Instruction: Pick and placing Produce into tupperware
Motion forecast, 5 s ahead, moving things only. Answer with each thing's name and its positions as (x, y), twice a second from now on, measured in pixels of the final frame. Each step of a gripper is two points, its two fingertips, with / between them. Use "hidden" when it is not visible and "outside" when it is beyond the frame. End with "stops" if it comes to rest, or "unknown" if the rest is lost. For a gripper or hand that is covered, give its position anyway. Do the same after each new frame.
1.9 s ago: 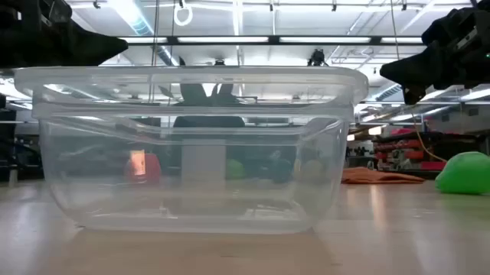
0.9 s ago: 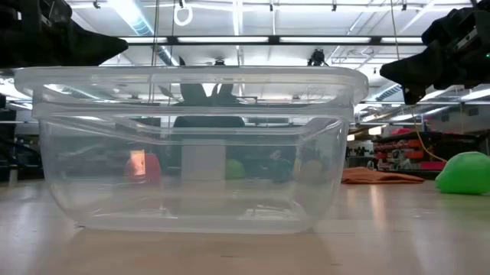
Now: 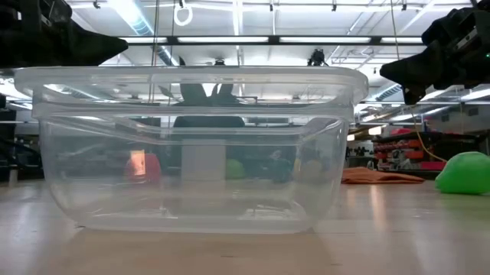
robot's left gripper: (127, 47)/(126, 46) (127, 47)/(126, 46) (127, 47)/(126, 46) (127, 47)/(126, 46) (127, 47)/(126, 46) (127, 47)/(126, 46) (127, 45)/(126, 43) (125, 57)/(126, 56) (125, 58)/(125, 57) (125, 58)/(125, 56) (126, 21)/(126, 18)
robot's right gripper: (381, 72)/(381, 72) (381, 72)/(381, 72) (381, 72)/(381, 72) (381, 72)/(381, 72) (381, 72)/(381, 72) (381, 72)/(381, 72) (380, 73)/(380, 73) (372, 78)/(372, 78) stops

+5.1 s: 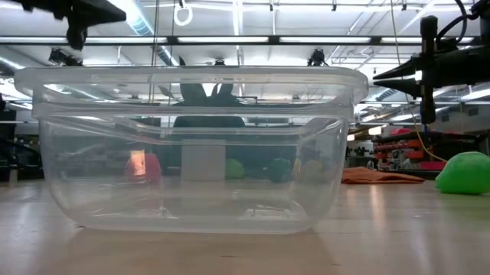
robot's left gripper: (127, 16)/(127, 14) (127, 1)/outside (77, 39)/(76, 36) outside outside outside outside outside outside outside outside
robot's right gripper: (373, 81)/(373, 81) (372, 91)/(372, 91) (369, 99)/(369, 99) (371, 109)/(371, 109) (371, 109)/(371, 109) (371, 109)/(371, 109) (373, 108)/(373, 108) (374, 104)/(375, 112) stops

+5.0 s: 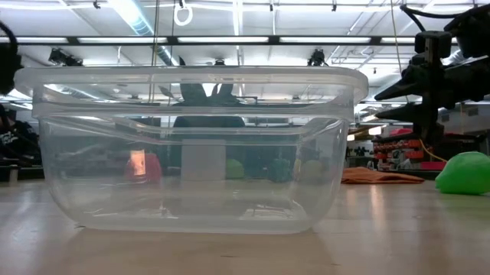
purple toy eggplant: hidden hidden hidden hidden hidden hidden hidden (5, 128) (51, 70) (126, 45) (209, 28)
robot's left gripper: outside outside outside outside outside outside outside outside (32, 95)/(46, 65) (145, 17)/outside (215, 36)/(223, 11)

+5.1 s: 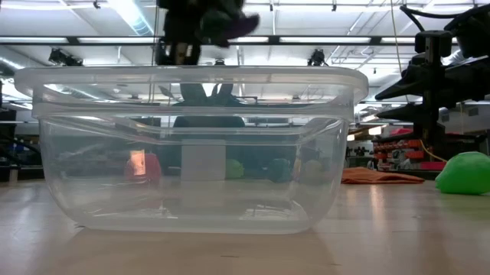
purple toy eggplant: (225, 24) (204, 76) (193, 67) (194, 70) (196, 112) (196, 148) (196, 177) stops
robot's left gripper: (225, 47)/(233, 23) (209, 100)/(213, 82) (189, 84)/(190, 72) (197, 87)/(195, 78) (202, 125)/(198, 122) (205, 153)/(200, 153) (206, 159)/(198, 161) (195, 126)/(191, 120) (239, 37)/(244, 24) (190, 36)/(195, 31) (148, 27)/(155, 24)
robot's right gripper: (374, 101)/(376, 114) (376, 101)/(377, 114) (376, 101)/(377, 114) (376, 101)/(377, 114) (376, 102)/(377, 114) (376, 103)/(377, 115) (376, 103)/(377, 115) (377, 102)/(378, 115) (374, 68)/(372, 81) (376, 72)/(375, 84) (376, 73)/(375, 85)

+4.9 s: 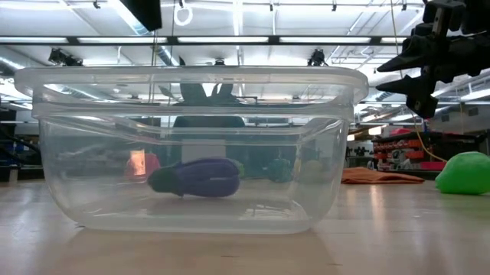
robot's left gripper: (152, 31)/(159, 29) (119, 68)/(127, 64) (129, 109)/(138, 105) (135, 114)/(160, 103) (127, 141)/(162, 132) (122, 165)/(156, 161) (130, 177)/(165, 172) (126, 181)/(160, 177) (129, 180)/(156, 178) stops
robot's right gripper: (376, 73)/(375, 85) (375, 74)/(374, 87) (374, 82)/(374, 94) (373, 89)/(374, 101) stops

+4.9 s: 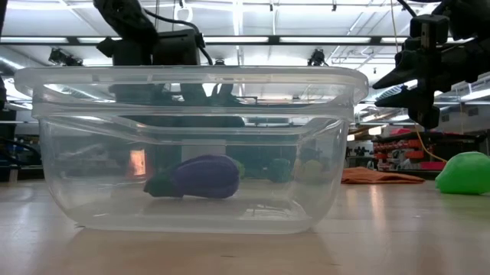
red toy pepper: (143, 168) (149, 160) (175, 120) (205, 85) (241, 44) (255, 16) (249, 5) (242, 20) (223, 55) (209, 93) (215, 114)
robot's left gripper: (131, 180)/(153, 178) (136, 172)/(159, 167) (166, 129)/(187, 118) (194, 106)/(219, 84) (233, 69)/(263, 35) (255, 56)/(294, 0) (243, 35)/outside (258, 28)/outside (208, 100)/(219, 80) (205, 124)/(209, 110) (186, 144)/(220, 132)
robot's right gripper: (372, 90)/(373, 102) (372, 90)/(373, 102) (372, 90)/(373, 102) (372, 90)/(373, 102) (381, 83)/(381, 97) (390, 77)/(389, 92) (407, 48)/(405, 66) (424, 19)/(420, 40) (433, 20)/(429, 41) (430, 24)/(426, 46) (429, 26)/(426, 48)

